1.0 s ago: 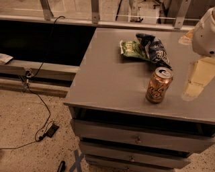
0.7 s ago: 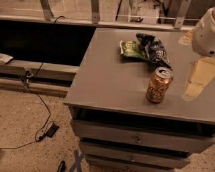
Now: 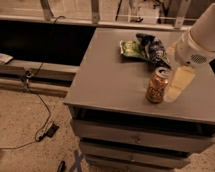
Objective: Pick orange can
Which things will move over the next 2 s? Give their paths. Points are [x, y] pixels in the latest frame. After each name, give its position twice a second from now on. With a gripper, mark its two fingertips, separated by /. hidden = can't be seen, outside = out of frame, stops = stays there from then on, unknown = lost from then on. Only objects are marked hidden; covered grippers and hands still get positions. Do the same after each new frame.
orange soda can: [159, 85] [159, 84] [159, 83] [161, 78] [167, 66]
robot gripper: [169, 99]/[169, 51] [164, 94]/[164, 57] [160, 90]/[159, 63] [159, 82]/[158, 63] [167, 71]/[164, 50]

